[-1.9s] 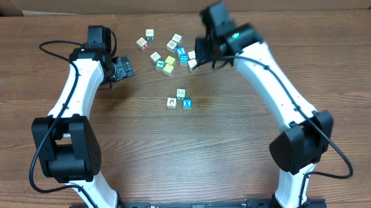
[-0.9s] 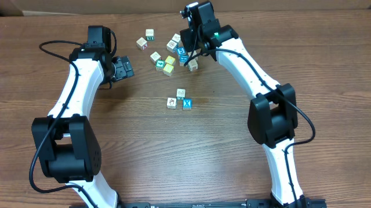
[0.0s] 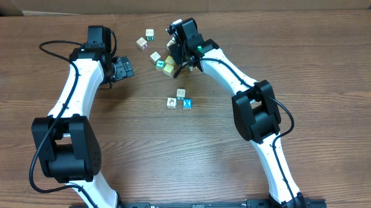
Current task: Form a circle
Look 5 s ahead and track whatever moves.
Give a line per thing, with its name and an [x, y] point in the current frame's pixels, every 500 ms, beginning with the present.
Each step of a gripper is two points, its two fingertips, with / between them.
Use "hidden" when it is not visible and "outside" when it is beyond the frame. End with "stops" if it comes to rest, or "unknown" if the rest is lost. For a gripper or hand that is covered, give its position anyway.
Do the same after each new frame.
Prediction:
blue number 5 block: hidden hidden hidden hidden hidden hidden [215, 61] [215, 65] [215, 70] [214, 75] [214, 75]
robot's right gripper: [173, 52]/[183, 46] [176, 52]/[185, 47] [176, 51]/[186, 45] [177, 52]/[186, 47] [180, 51]/[183, 49] [181, 44]/[185, 42] [207, 51]/[211, 50] [213, 71]/[218, 70] [212, 72]/[219, 71] [211, 74]/[222, 72] [204, 75]/[229, 72]

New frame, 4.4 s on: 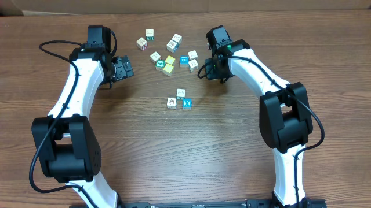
robot's right gripper: [212, 74]/[221, 72] [204, 75]/[229, 72] [204, 75]/[229, 71] [204, 75]/[229, 71] [205, 75]/[227, 72] [208, 75]/[225, 72] [211, 73]/[220, 72] stops

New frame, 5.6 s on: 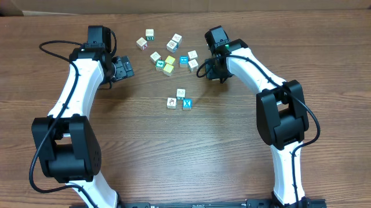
blue number 5 block: [216, 75] [216, 75] [216, 75] [216, 75] [216, 75] [216, 75] hidden hidden [203, 114] [195, 121] [190, 124]
robot's right gripper: [213, 74]/[221, 72] [213, 74]/[221, 72] [213, 74]/[221, 73] [214, 74]/[221, 73] [212, 73]/[222, 72] [214, 73]/[220, 72] [216, 64]/[222, 63] [205, 84]/[212, 84] [201, 112]/[208, 111] [195, 121]/[202, 120] [178, 127]/[185, 126]

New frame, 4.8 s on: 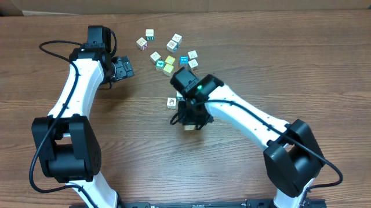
robot's right gripper: [187, 123]/[194, 122] [174, 127]/[180, 126] [178, 122]/[183, 121] [175, 122]/[184, 121] [177, 125]/[185, 124] [176, 122]/[183, 121] [175, 118]/[184, 118] [177, 121]/[184, 121] [177, 118]/[183, 117] stops

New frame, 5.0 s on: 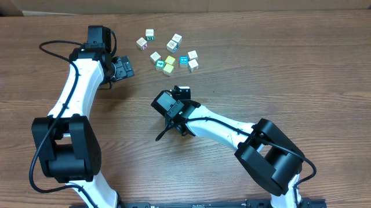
robot's left gripper: [101, 81]/[127, 72] [101, 81]/[127, 72] [101, 81]/[127, 72] [101, 81]/[127, 72] [101, 81]/[127, 72] [101, 81]/[127, 72] [101, 81]/[127, 72] [101, 81]/[127, 72] [101, 81]/[127, 72] [101, 81]/[127, 72] [96, 74]/[123, 64]
robot's right gripper: [177, 117]/[185, 116] [177, 116]/[184, 116] [177, 116]/[184, 115] [176, 118]/[189, 116] [202, 93]/[223, 95] [236, 81]/[261, 90] stops

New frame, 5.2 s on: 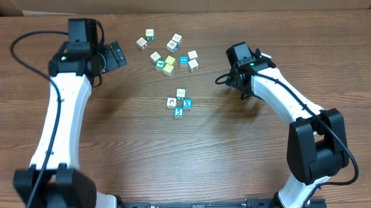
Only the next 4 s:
robot's left gripper: [90, 66]/[119, 55] [74, 57]/[107, 44] [74, 59]/[107, 46] [76, 56]/[108, 43] [90, 33]/[124, 23] [92, 69]/[125, 60] [100, 110]/[130, 102] [102, 130]/[131, 123] [101, 137]/[129, 130]

